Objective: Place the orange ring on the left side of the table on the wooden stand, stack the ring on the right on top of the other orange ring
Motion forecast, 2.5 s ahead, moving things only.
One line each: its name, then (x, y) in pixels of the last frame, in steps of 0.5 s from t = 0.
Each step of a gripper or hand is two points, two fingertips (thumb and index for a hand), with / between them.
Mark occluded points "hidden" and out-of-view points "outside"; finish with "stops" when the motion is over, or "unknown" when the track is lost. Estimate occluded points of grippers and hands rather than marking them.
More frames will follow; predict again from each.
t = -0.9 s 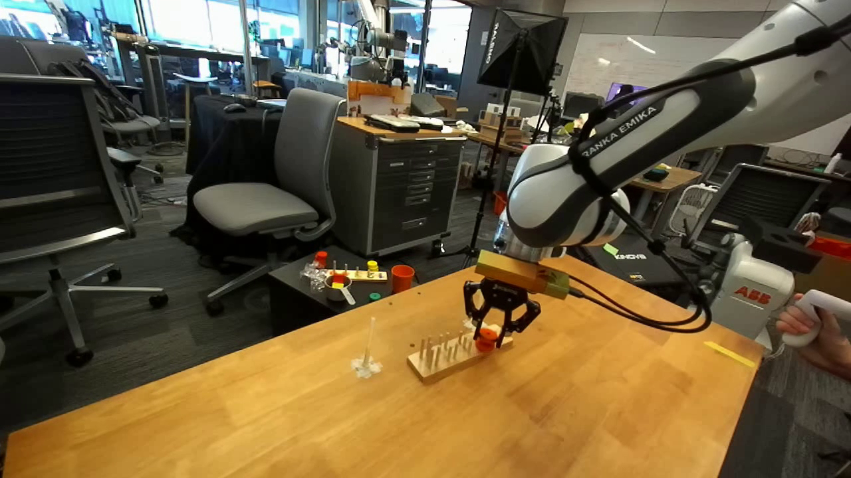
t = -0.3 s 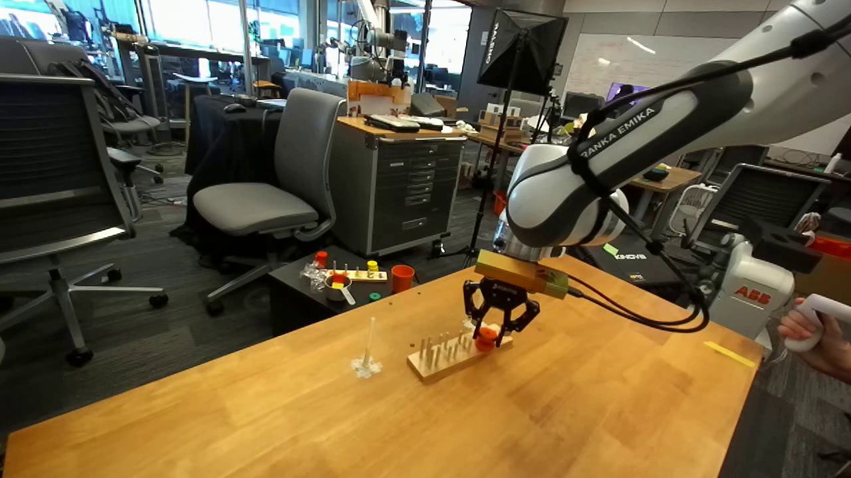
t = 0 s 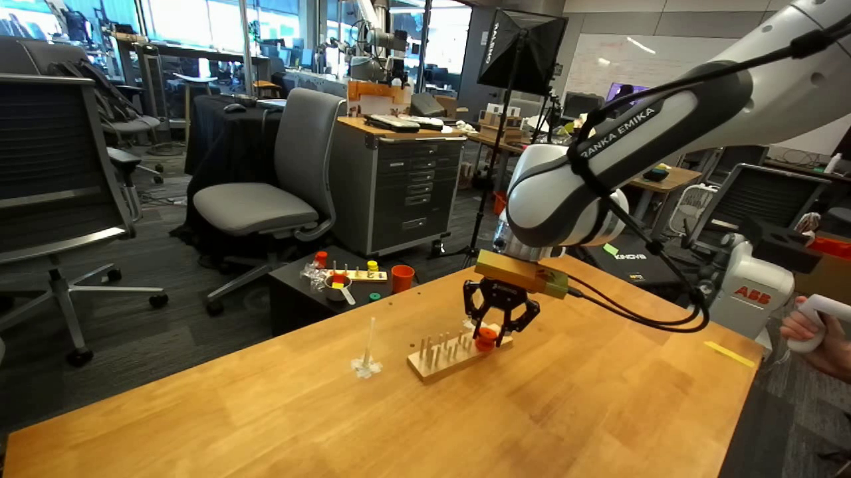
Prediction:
human hand: (818, 311)/(795, 299) (822, 305)/(801, 293) (843, 256)/(823, 255) outside outside outside
gripper: (497, 345)/(477, 338) (513, 348)/(469, 334) (513, 333)/(468, 318) (520, 268)/(475, 251) (576, 201)/(526, 182) (667, 158)/(605, 142)

